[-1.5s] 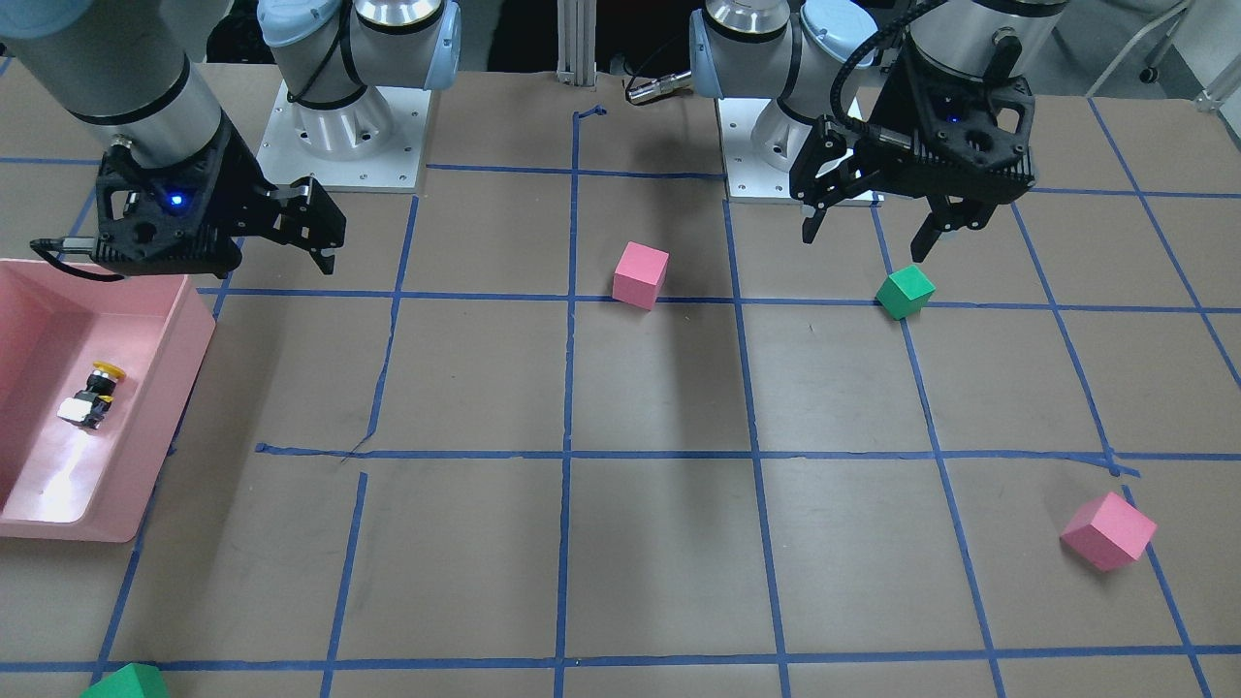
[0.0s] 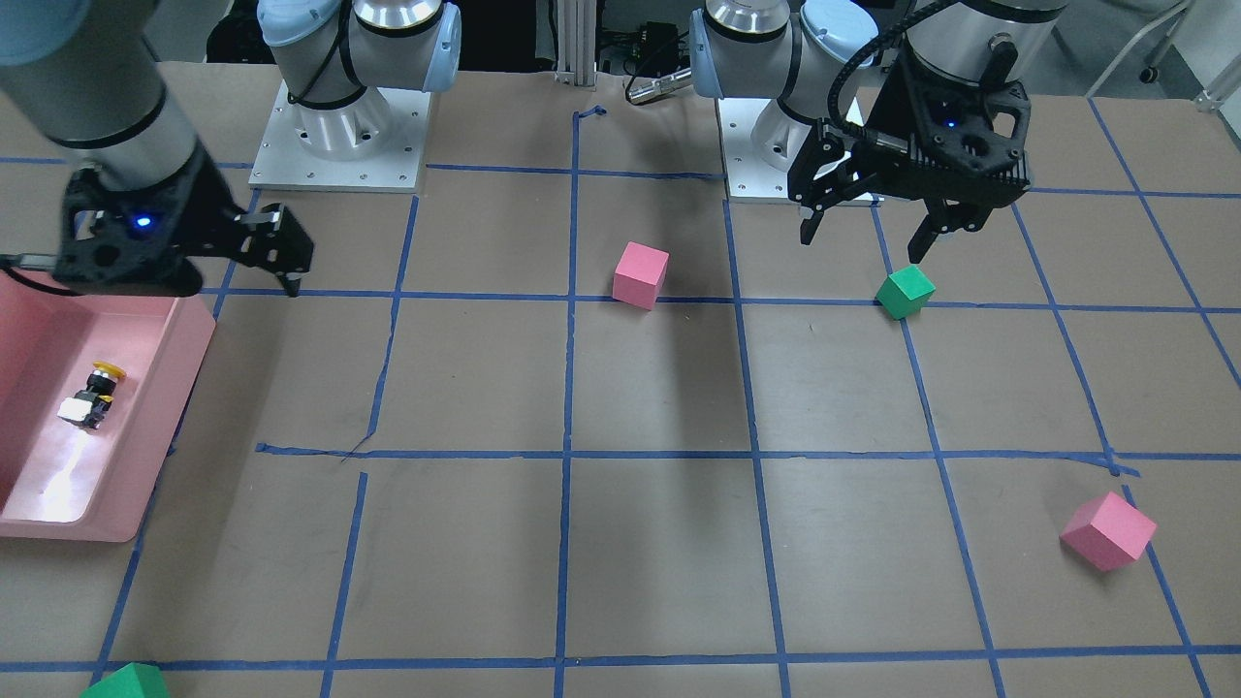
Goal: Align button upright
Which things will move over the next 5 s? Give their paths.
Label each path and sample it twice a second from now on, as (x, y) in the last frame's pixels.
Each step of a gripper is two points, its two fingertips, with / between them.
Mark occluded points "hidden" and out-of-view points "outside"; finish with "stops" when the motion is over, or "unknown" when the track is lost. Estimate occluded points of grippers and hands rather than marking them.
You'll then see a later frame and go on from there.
yellow-capped black push button: (91, 396) (91, 396) (91, 396) (91, 396) (85, 390) (74, 380) (49, 360) (153, 392) (335, 434) (427, 459) hidden
robot's right gripper: (294, 287)/(198, 285) (133, 356)/(42, 350) (92, 395)/(15, 386) (113, 401)/(46, 392) (121, 412)/(76, 405) (96, 396)/(67, 390) (71, 382)/(37, 376) (170, 408)/(134, 406) (360, 454)/(325, 455) (492, 486)/(459, 486) (584, 519)/(553, 518)

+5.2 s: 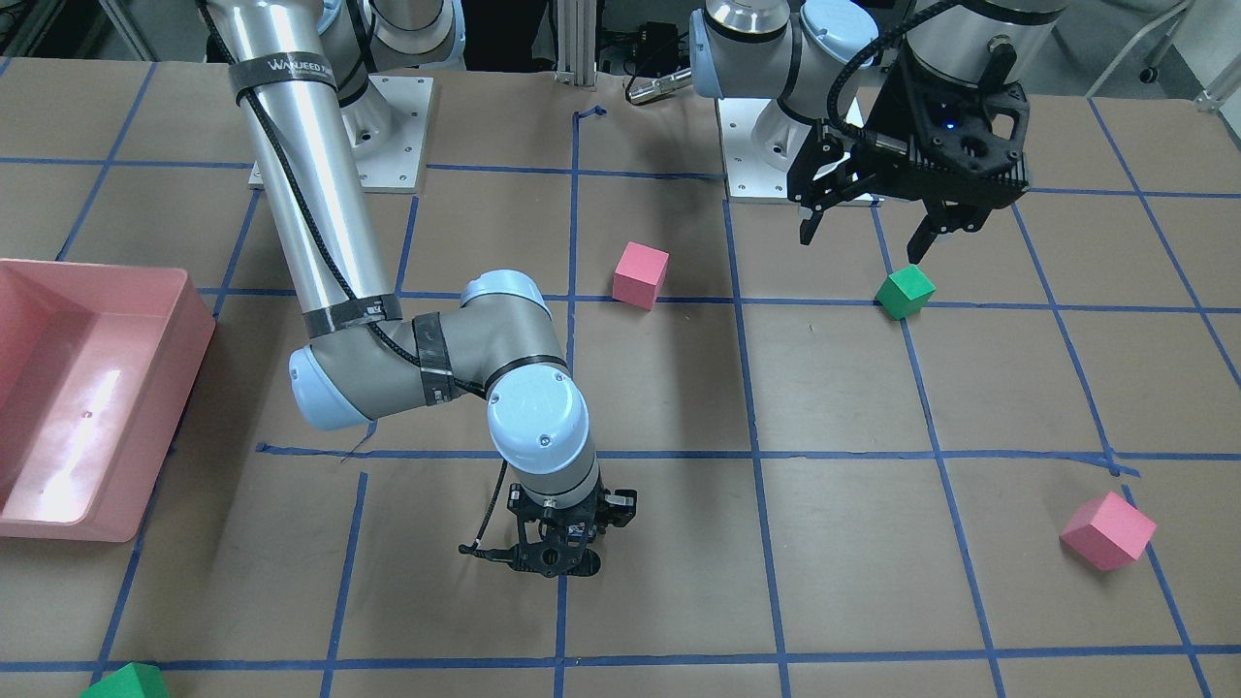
robot's right gripper: (603, 520)/(564, 518) (604, 501)/(527, 499) (423, 429)/(335, 431) (306, 302)/(209, 304) (297, 269)/(198, 271) stops

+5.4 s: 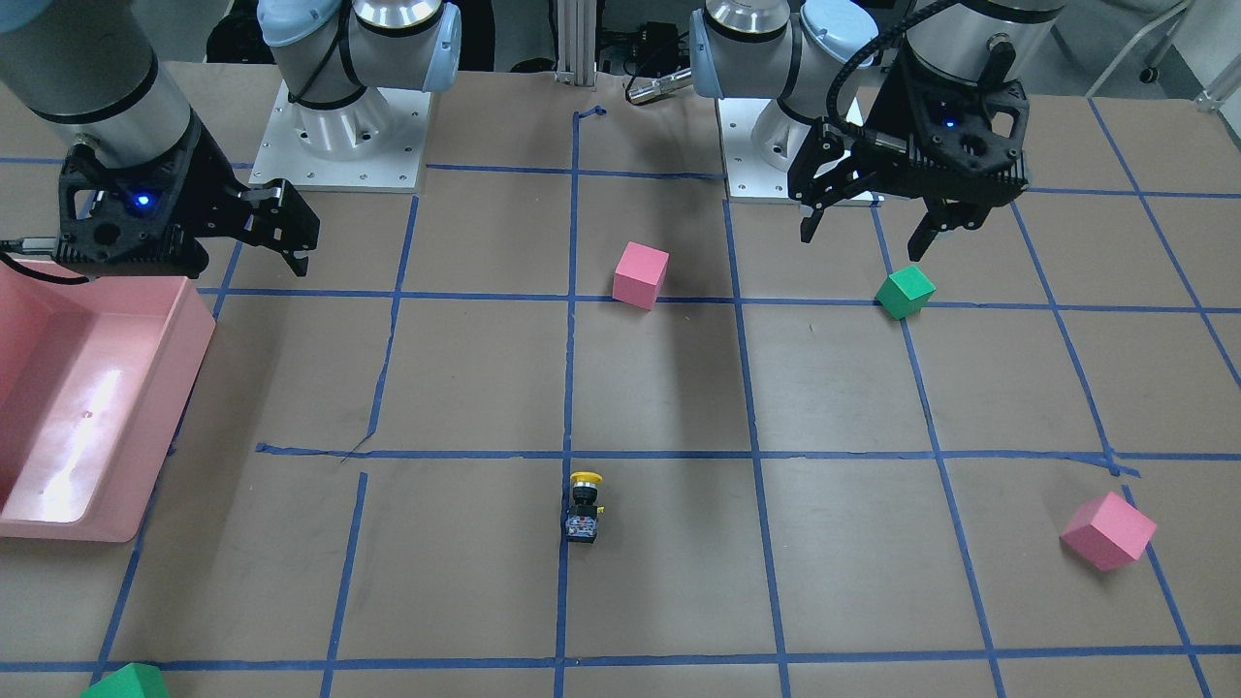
robot's left gripper: (908, 248)/(808, 232) (907, 248)/(808, 232) (908, 248)/(808, 232) (907, 248)/(808, 232) (906, 252)/(806, 236) (894, 294)/(796, 278) (781, 388)/(693, 374) (688, 453)/(606, 447) (645, 510)/(566, 501) (638, 529)/(563, 518) (633, 539)/(559, 526)

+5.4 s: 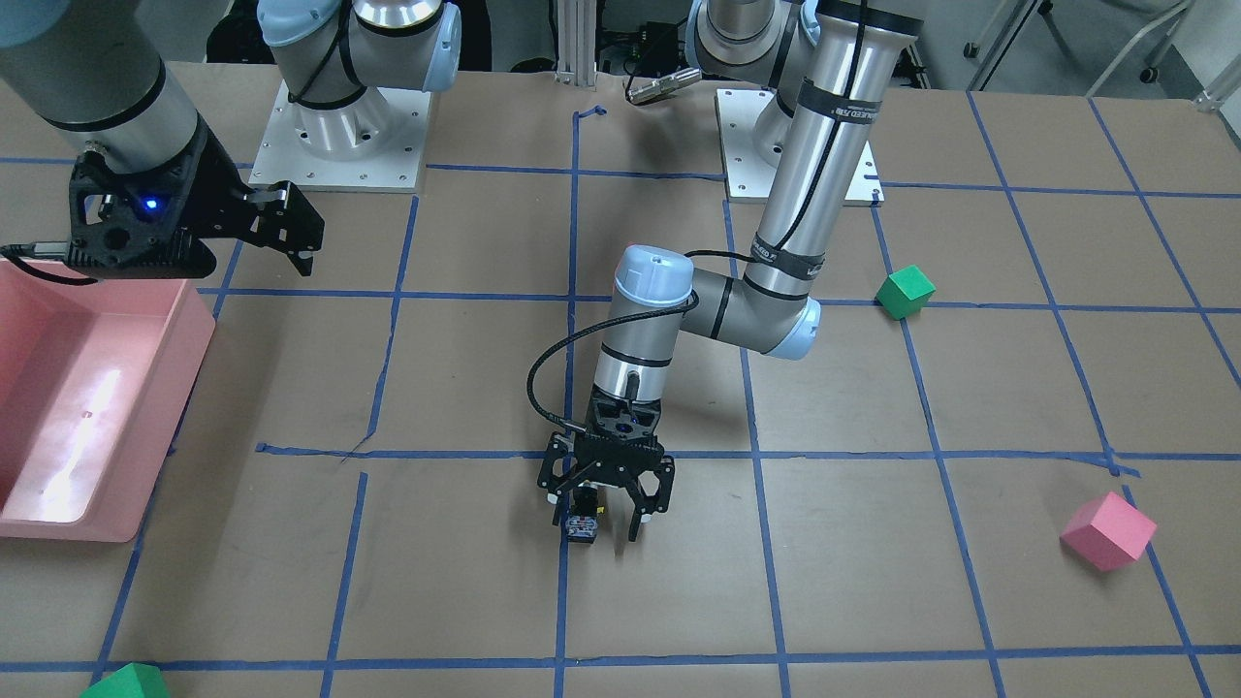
yellow-capped black push button: (584, 506) (584, 506) (584, 506) (584, 506) (585, 499) (588, 488) (591, 477) (586, 459) (578, 438) stops
robot's left gripper: (628, 540)/(558, 526) (627, 534)/(561, 521) (623, 528)/(559, 515) (621, 514)/(563, 503) (608, 503)/(558, 493) (596, 500)/(569, 494) (602, 482)/(572, 477) (608, 421)/(580, 424) (582, 399)/(560, 413) (571, 427)/(553, 446) (572, 415)/(554, 434)

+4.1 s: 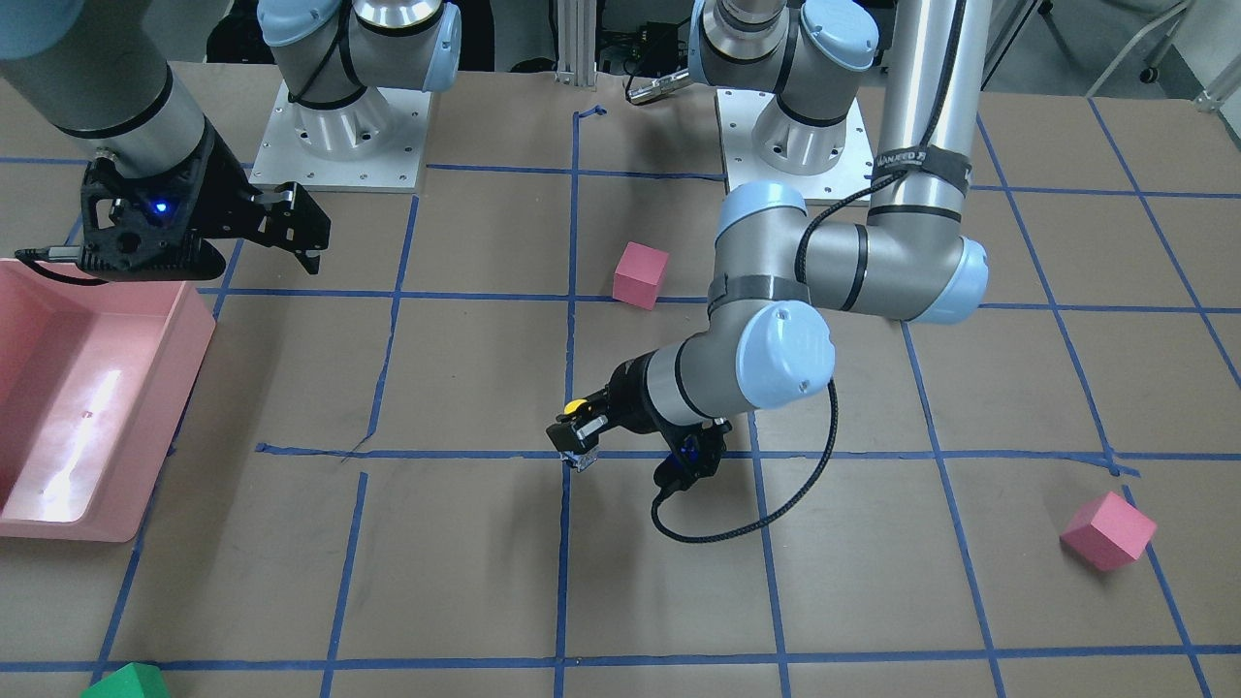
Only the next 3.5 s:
robot's left gripper: (577, 408)/(557, 424) (572, 425)/(554, 444) (572, 415)/(553, 434) (574, 413)/(551, 437) (593, 405)/(543, 451) (635, 337)/(571, 373) (763, 233)/(673, 237) (860, 223)/(759, 219)

